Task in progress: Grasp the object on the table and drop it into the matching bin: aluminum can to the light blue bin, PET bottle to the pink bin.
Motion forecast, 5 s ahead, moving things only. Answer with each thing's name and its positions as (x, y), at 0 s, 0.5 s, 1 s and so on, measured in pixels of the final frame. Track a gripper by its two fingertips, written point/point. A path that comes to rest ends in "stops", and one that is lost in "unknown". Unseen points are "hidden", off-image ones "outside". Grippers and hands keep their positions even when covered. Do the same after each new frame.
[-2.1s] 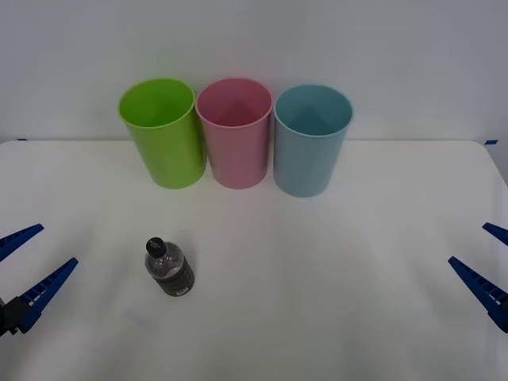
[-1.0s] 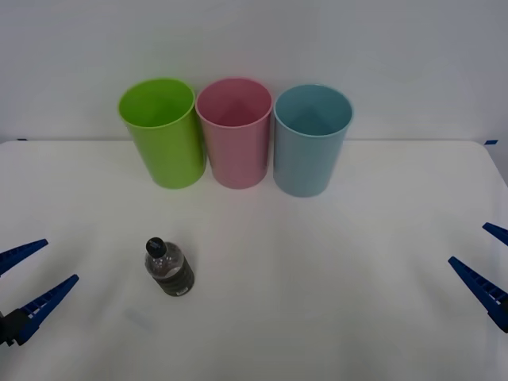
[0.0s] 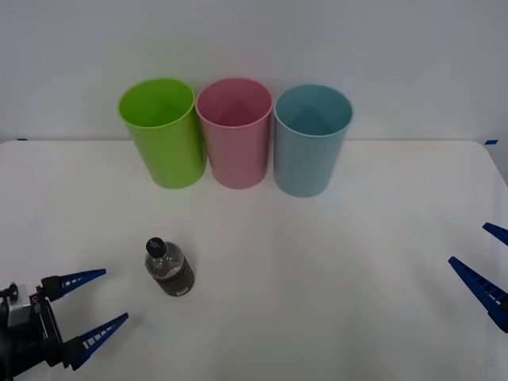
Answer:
PET bottle with black cap: (171, 268) (171, 268) (171, 268) (171, 268) (171, 269) (170, 270) (155, 265) (120, 243) (99, 196) (120, 135) (156, 84)
robot's left gripper: (124, 314)/(104, 274) (153, 308)/(129, 270) (175, 298)/(150, 261) (195, 286)/(168, 252) (203, 281)/(176, 247) (193, 268)/(183, 257) (176, 265)/(168, 256) (148, 242)/(141, 233) (116, 188)/(110, 182) (146, 124)/(139, 121) (183, 67)/(172, 66)

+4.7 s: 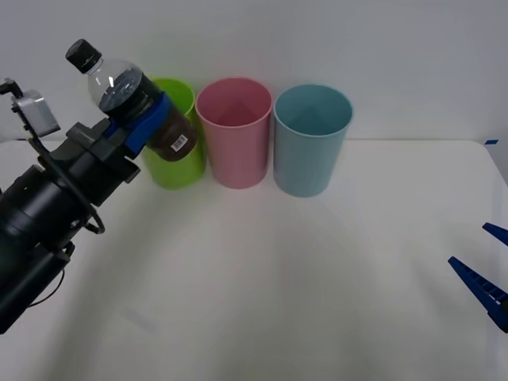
PET bottle with black cap: (136, 104) (174, 67) (208, 34) (218, 36) (228, 37) (237, 113) (239, 136) (240, 139) stops
robot's left gripper: (164, 95)/(155, 93) (197, 49)/(185, 48) (228, 23)/(215, 22) (240, 8)/(226, 5) (252, 12)/(226, 7) (265, 19)/(215, 10) (229, 44)/(186, 36) (177, 87)/(142, 76) (133, 136)/(103, 121) (97, 185)/(71, 161) (61, 221)/(34, 189)

